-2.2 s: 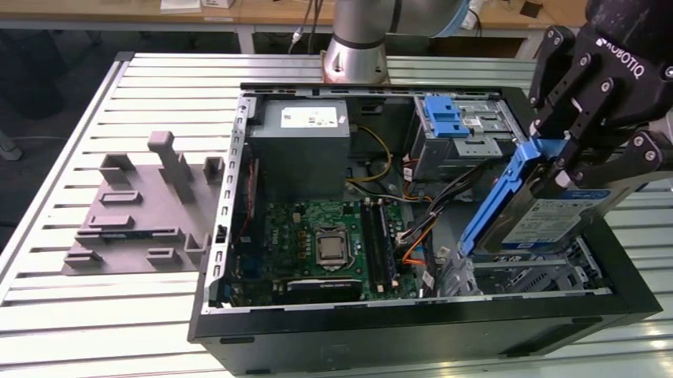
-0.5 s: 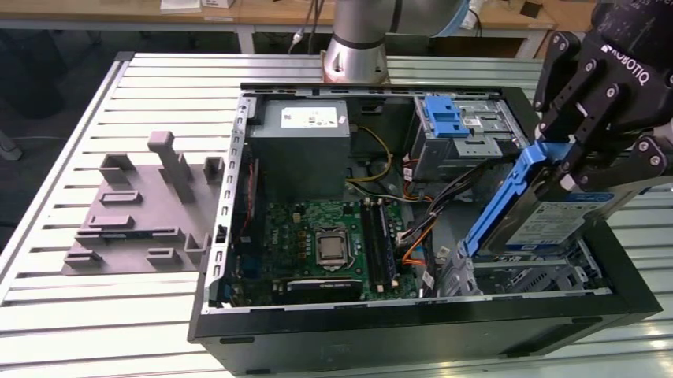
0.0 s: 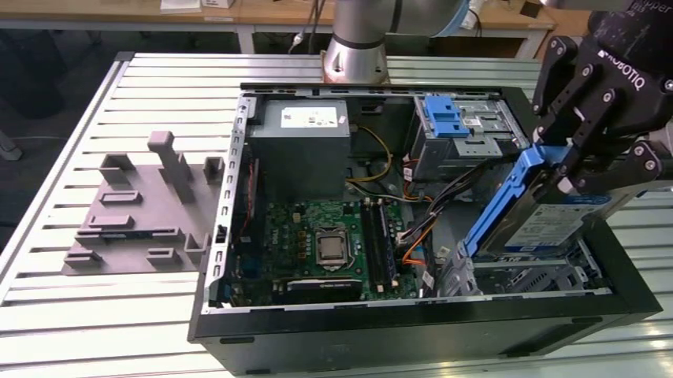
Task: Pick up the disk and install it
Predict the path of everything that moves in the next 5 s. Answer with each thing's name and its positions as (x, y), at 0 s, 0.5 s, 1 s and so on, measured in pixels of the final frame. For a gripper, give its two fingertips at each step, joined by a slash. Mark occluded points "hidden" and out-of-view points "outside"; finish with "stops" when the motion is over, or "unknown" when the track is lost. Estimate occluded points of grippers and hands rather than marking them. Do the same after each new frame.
hard disk in blue caddy: (549, 209) (548, 210) (547, 212) (546, 214) (544, 216) (542, 218) (540, 220) (538, 222) (537, 225) (535, 227) (533, 229)
gripper: (533, 168)/(546, 193) (532, 170)/(544, 195) (530, 172)/(543, 197) (528, 175)/(541, 200) (526, 177)/(538, 202) (524, 180)/(536, 205) (522, 183)/(534, 208) (520, 185)/(532, 210) (519, 188)/(530, 213) (517, 190)/(527, 215) (515, 193)/(525, 218)

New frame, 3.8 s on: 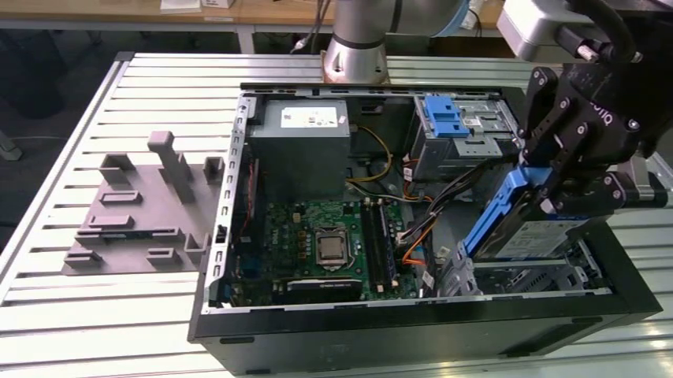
hard disk in blue caddy: (537, 224) (536, 226) (534, 228) (532, 230) (531, 232) (529, 234) (527, 236) (525, 238) (523, 240) stops
gripper: (519, 187)/(530, 212) (517, 189)/(528, 214) (516, 192)/(526, 217) (514, 195)/(524, 219) (512, 197)/(522, 221) (510, 199)/(520, 224) (508, 202)/(518, 226) (506, 204)/(516, 228) (505, 207)/(514, 231) (503, 209)/(512, 233) (501, 212)/(510, 235)

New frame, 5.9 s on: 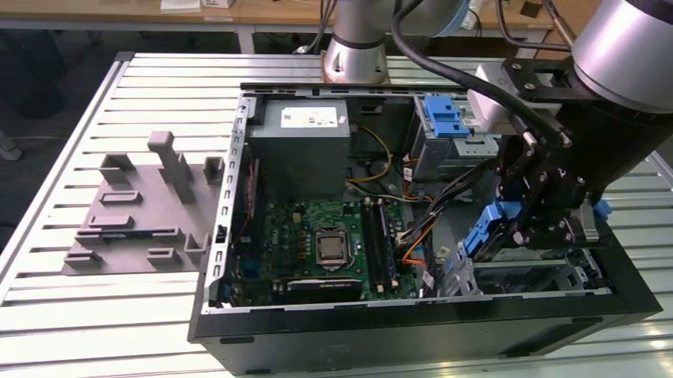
hard disk in blue caddy: (516, 248) (515, 250) (513, 251) (512, 253) (512, 253) (512, 253) (503, 264) (497, 270) stops
gripper: (498, 216)/(506, 239) (496, 218)/(505, 241) (495, 220)/(503, 243) (493, 222)/(502, 245) (493, 222)/(502, 245) (493, 222)/(501, 245) (492, 219)/(503, 248) (492, 220)/(503, 248) (494, 228)/(499, 241) (497, 234)/(497, 234) (496, 235)/(496, 235)

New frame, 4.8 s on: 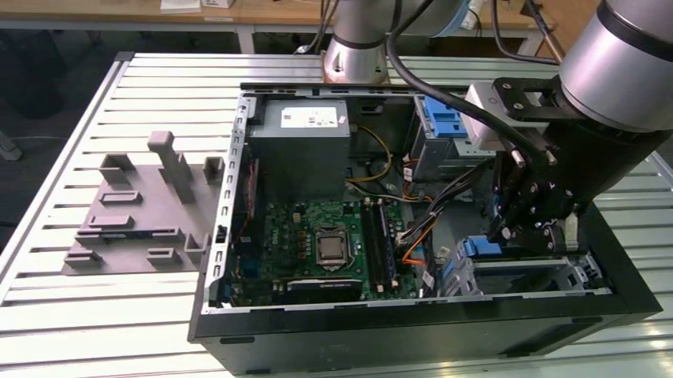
gripper: (496, 234)/(497, 235) (496, 235)/(496, 235) (496, 235)/(497, 235) (500, 234)/(500, 235) (500, 234)/(501, 235) (502, 232)/(503, 232) (504, 230)/(504, 230) (506, 230)/(506, 230) (510, 229)/(510, 230) stops

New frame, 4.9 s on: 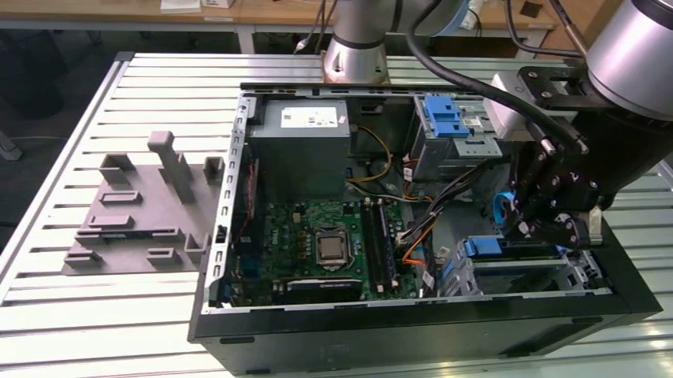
gripper: (512, 229)/(512, 230) (515, 229)/(515, 229) (518, 229)/(518, 229) (521, 228)/(522, 228) (522, 227)/(523, 228) (526, 226)/(527, 227) (534, 226)/(534, 226) (537, 225)/(538, 225) (540, 221)/(541, 222) (541, 220)/(541, 220) (547, 217)/(547, 218)

